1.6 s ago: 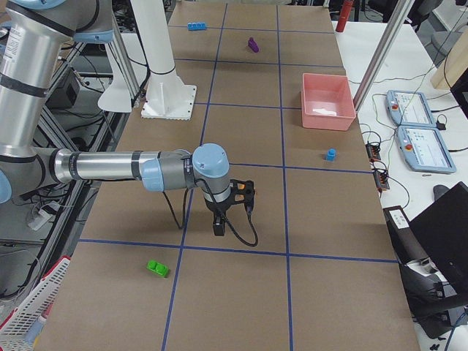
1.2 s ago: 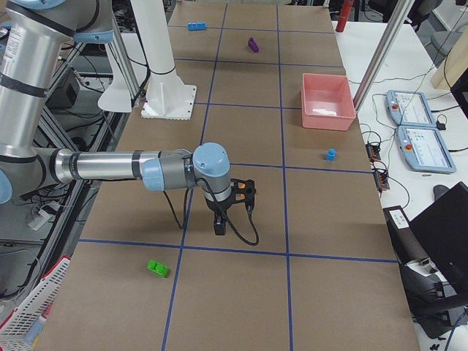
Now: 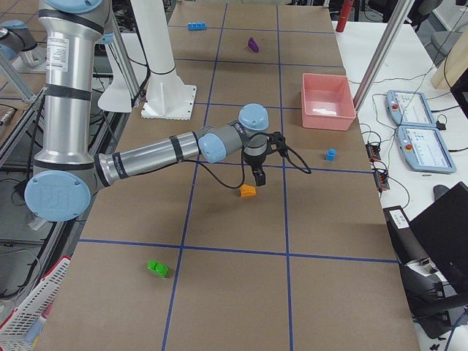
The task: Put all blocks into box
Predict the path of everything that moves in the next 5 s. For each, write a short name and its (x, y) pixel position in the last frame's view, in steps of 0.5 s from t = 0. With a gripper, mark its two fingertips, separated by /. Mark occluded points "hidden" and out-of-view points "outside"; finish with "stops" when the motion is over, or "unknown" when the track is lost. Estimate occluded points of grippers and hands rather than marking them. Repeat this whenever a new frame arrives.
orange block: (248, 191) (248, 191) (248, 191) (250, 186) (252, 182) (273, 156) (303, 120) (319, 106) (328, 105) hidden hidden
robot's right gripper: (251, 165)/(259, 185) (250, 168)/(255, 185) (248, 180)/(252, 197) (245, 183)/(249, 196) (249, 180)/(251, 186) (274, 145)/(276, 151) (306, 109)/(307, 114) (328, 95)/(329, 100) (329, 101)/(331, 105) (323, 107)/(324, 111) (322, 103)/(325, 113)

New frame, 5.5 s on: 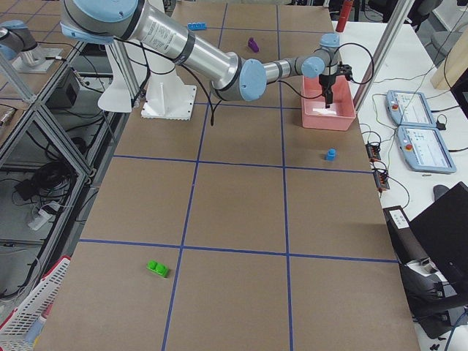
purple block: (253, 45) (253, 45) (253, 45) (253, 45) (253, 45) (253, 45) (253, 45) (253, 45) (258, 40) (262, 35) (280, 42)
robot's left gripper: outside outside (254, 5)/(246, 9) (253, 17)/(243, 21) (255, 25)/(243, 29) (257, 32)/(246, 36) (257, 38)/(247, 41) (254, 41)/(249, 42) (253, 40)/(249, 41) (257, 32)/(255, 34) (269, 34)/(269, 36)
robot's right gripper: (326, 87)/(329, 98) (320, 78)/(324, 90) (296, 100)/(300, 114) (273, 115)/(276, 129) (258, 127)/(261, 143) (254, 132)/(257, 148) (253, 132)/(257, 149) (253, 133)/(257, 149) (254, 132)/(257, 149) (258, 133)/(262, 148) (266, 130)/(270, 146)

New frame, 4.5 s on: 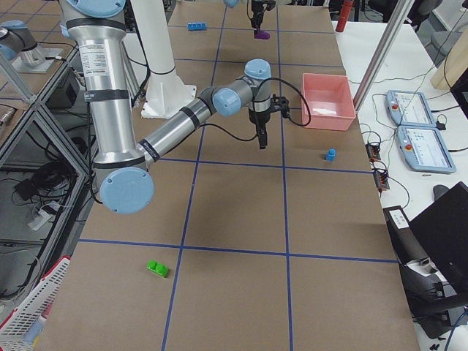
purple block: (262, 34) (280, 42) (298, 50) (315, 58) (323, 74) hidden hidden hidden hidden (314, 97) (314, 97)
small blue block: (331, 155) (331, 155) (331, 155) (331, 155) (331, 155) (331, 155) (331, 155) (331, 155) (331, 155) (332, 153) (337, 148)
robot's left gripper: (257, 32)/(255, 34) (269, 34)/(268, 36) (290, 40)/(290, 43) (309, 55)/(310, 59) (316, 72)/(316, 76) (316, 72)/(316, 80) (303, 58)/(302, 68) (278, 39)/(273, 47) (272, 34)/(266, 41) stops
robot's right gripper: (258, 133)/(262, 149) (266, 130)/(270, 146) (270, 128)/(275, 143) (276, 127)/(280, 143) (278, 128)/(282, 143) (280, 130)/(284, 145) (296, 133)/(302, 148) (314, 140)/(322, 153) (325, 146)/(330, 161) (326, 149)/(328, 163) (326, 150)/(328, 161)

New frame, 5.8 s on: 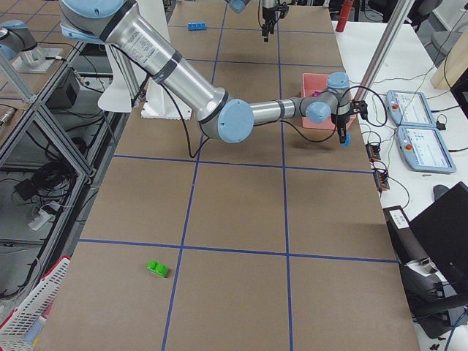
small blue block: (345, 140) (338, 120) (331, 100) (325, 91) (320, 98) (315, 105) (312, 108) stops
robot's left gripper: (271, 34)/(266, 42) (270, 34)/(265, 41) (270, 33)/(266, 41) (269, 33)/(265, 41) (269, 33)/(264, 40) (263, 28)/(258, 35) (250, 15)/(246, 23) (231, 10)/(228, 17) (215, 7)/(213, 14) (213, 11)/(212, 17) (213, 15)/(212, 20)
robot's right gripper: (341, 139)/(342, 144) (347, 104)/(347, 109) (332, 86)/(331, 91) (321, 89)/(320, 93) (318, 86)/(317, 96) (319, 75)/(318, 87) (307, 71)/(307, 83) (281, 85)/(282, 99) (260, 98)/(260, 112) (246, 110)/(247, 123) (240, 117)/(243, 130)

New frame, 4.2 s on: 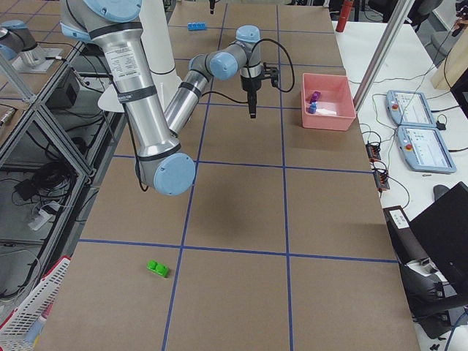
long blue block: (197, 26) (197, 26) (197, 26) (197, 26) (197, 26) (197, 26) (197, 26) (196, 25) (201, 26) (211, 29) (222, 33)
robot's left gripper: (212, 8)/(211, 14) (214, 14)/(213, 19) (212, 17)/(211, 22) (208, 20)/(206, 25) (205, 21)/(202, 26) (202, 23)/(200, 27) (201, 23)/(199, 27) (200, 25)/(199, 27) (200, 24)/(198, 26) (205, 27)/(205, 29) (228, 33)/(229, 33)
robot's right gripper: (253, 104)/(254, 118) (243, 114)/(245, 127) stops

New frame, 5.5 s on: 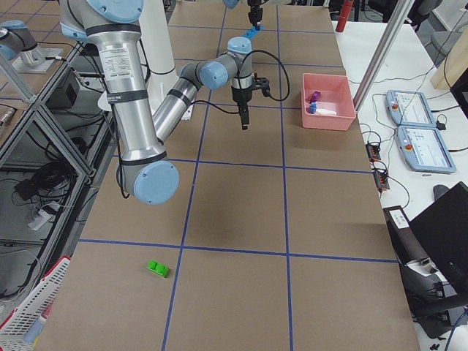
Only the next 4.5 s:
long blue block: (252, 33) (282, 36) (299, 52) (314, 71) (325, 86) (329, 91) (332, 97) stops
robot's left gripper: (254, 32)/(256, 31) (285, 33)/(290, 32) (316, 50)/(322, 48) (321, 73)/(327, 72) (323, 83)/(329, 81) (318, 86)/(328, 84) (296, 79)/(312, 80) (271, 58)/(280, 65) (254, 41)/(256, 50) (255, 30)/(251, 39)
robot's right gripper: (242, 116)/(245, 129) (242, 116)/(246, 129) (245, 119)/(250, 132) (248, 130)/(254, 143) (248, 137)/(255, 151) (247, 139)/(255, 153) (246, 145)/(254, 160) (235, 166)/(244, 183) (215, 201)/(221, 221) (180, 240)/(180, 264)

